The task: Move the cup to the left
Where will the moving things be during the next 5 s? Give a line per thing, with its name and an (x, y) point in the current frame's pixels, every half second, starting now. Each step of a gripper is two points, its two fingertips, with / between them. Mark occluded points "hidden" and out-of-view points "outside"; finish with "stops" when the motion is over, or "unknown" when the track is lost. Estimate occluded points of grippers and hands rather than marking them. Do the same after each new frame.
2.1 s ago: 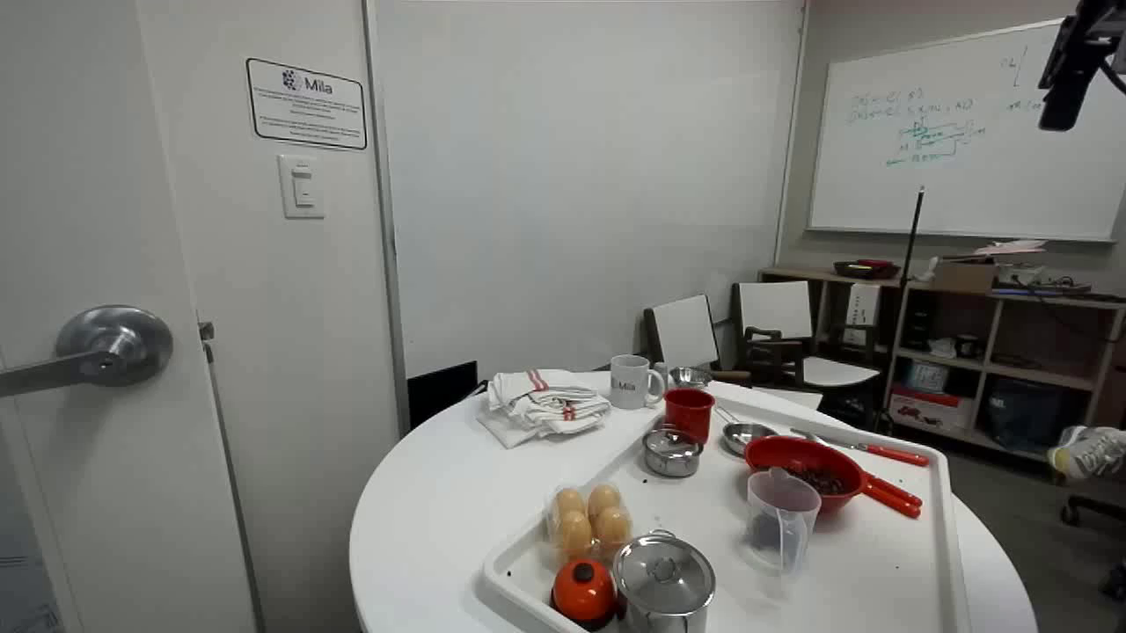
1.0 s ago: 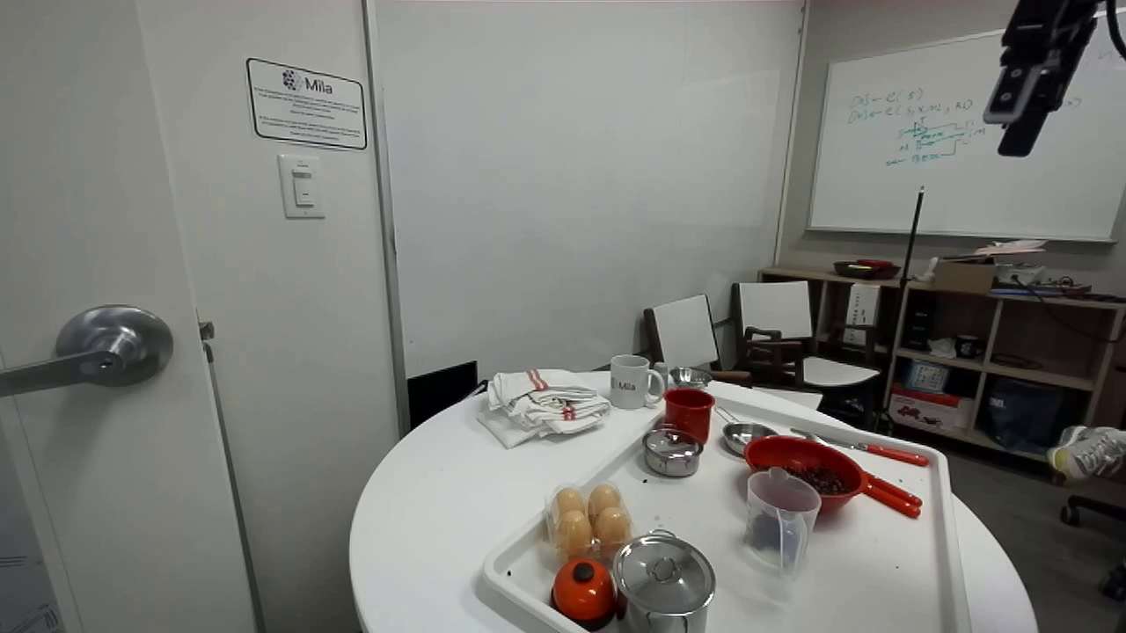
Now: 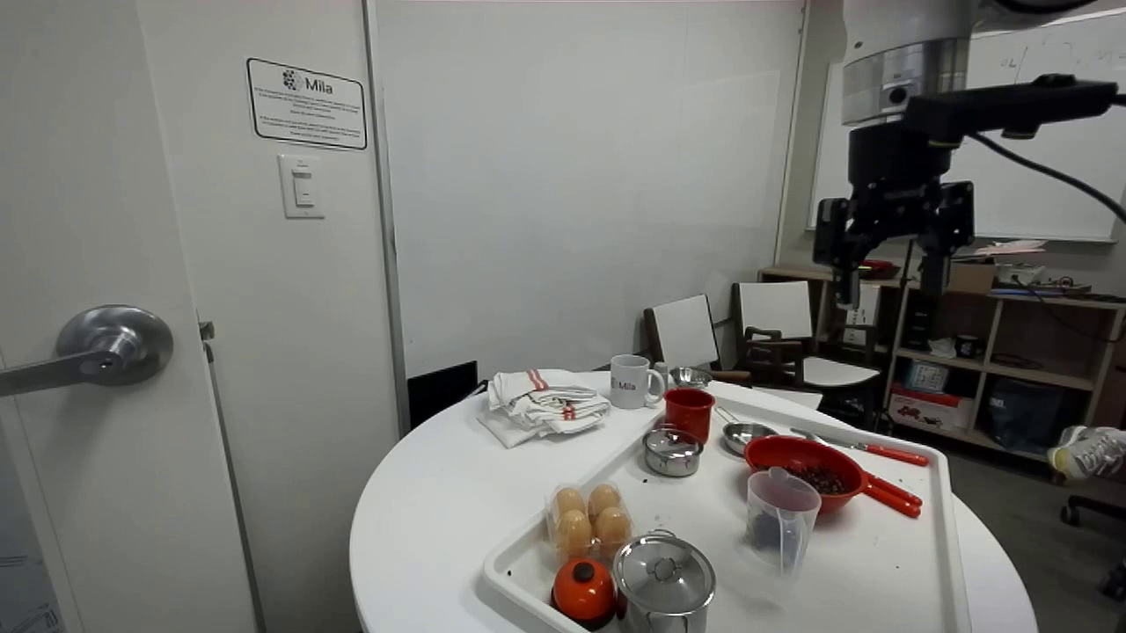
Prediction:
gripper: (926, 294)/(847, 307) (852, 368)/(775, 378) (825, 420)/(749, 433) (838, 454)/(763, 470) (841, 472)/(765, 489) (847, 483)/(769, 498) (836, 506)/(760, 517) (821, 534)/(775, 541) (819, 540)/(778, 547) (822, 529)/(746, 542) (802, 538)/(756, 544)

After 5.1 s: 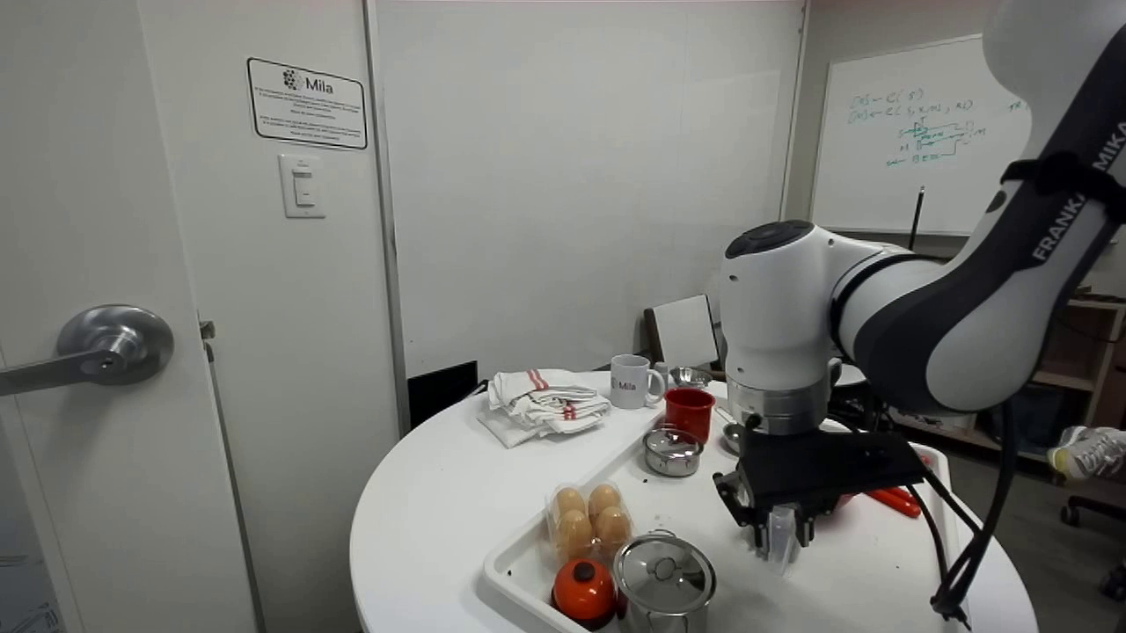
clear plastic measuring cup: (776, 512) (784, 515) (794, 492) (804, 467) (811, 439) (825, 421) (853, 421) (864, 414) (861, 401) (856, 391) (844, 396)
gripper: (799, 538)/(760, 544) (796, 540)/(774, 542) (806, 482)/(784, 482) (838, 456)/(817, 457) (842, 439)/(822, 440) (863, 409)/(843, 407) (892, 412)/(873, 409) (916, 366)/(895, 365) (890, 348)/(868, 349) (871, 369)/(848, 372) (866, 379)/(843, 378)

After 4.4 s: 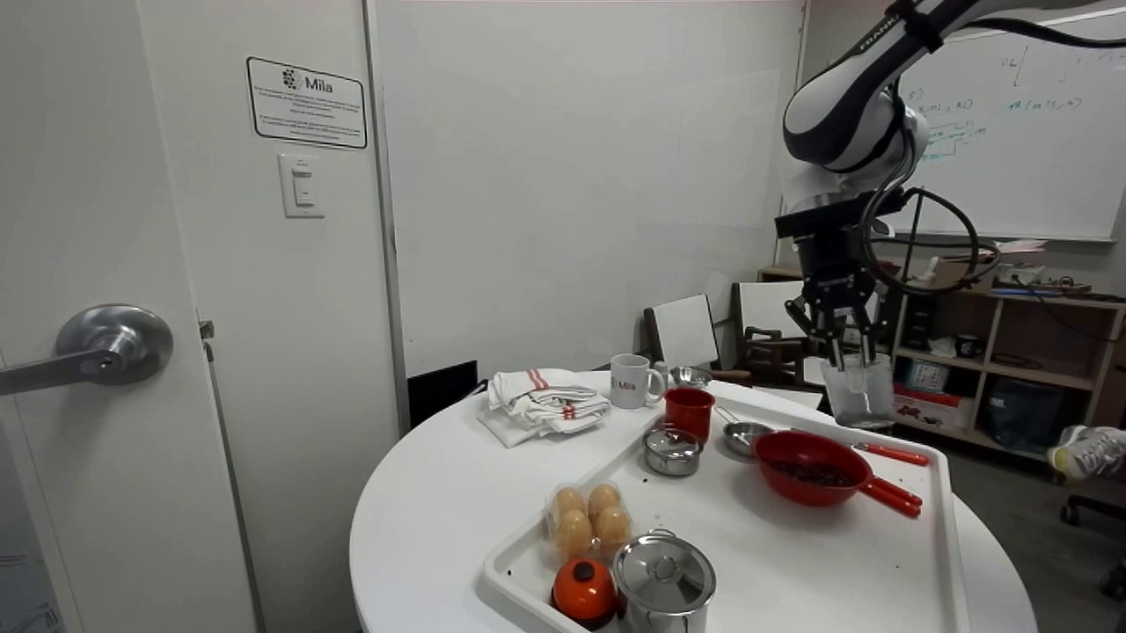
clear plastic measuring cup: (859, 390) (847, 395) (835, 400) (824, 403) (818, 395) (813, 386) (814, 374) (816, 361) (843, 321) (853, 297) (850, 294)
gripper: (870, 369)/(847, 372) (862, 375)/(839, 375) (867, 385)/(844, 381) (851, 373)/(828, 367) (841, 357)/(818, 351) (839, 352)/(816, 346) (830, 366)/(804, 360) (816, 339)/(793, 335) (874, 274)/(850, 270) (886, 248)/(862, 245) (879, 248)/(855, 244)

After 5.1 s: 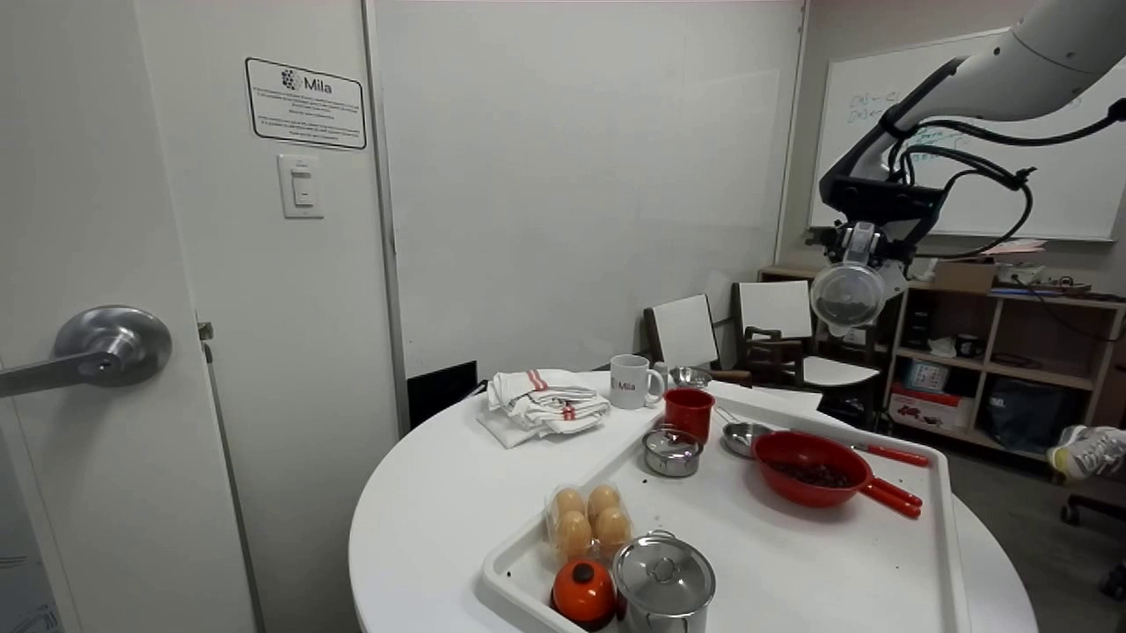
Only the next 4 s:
clear plastic measuring cup: (850, 294) (856, 279) (862, 266) (854, 278) (824, 318) (794, 385) (747, 469) (720, 490) (711, 480)
gripper: (880, 246)/(856, 243) (891, 230)/(867, 226) (896, 218)/(872, 214) (889, 227)/(865, 223) (850, 269)/(827, 266) (815, 332)/(790, 330) (756, 445)/(732, 443) (717, 483)/(696, 478) (714, 472)/(696, 465)

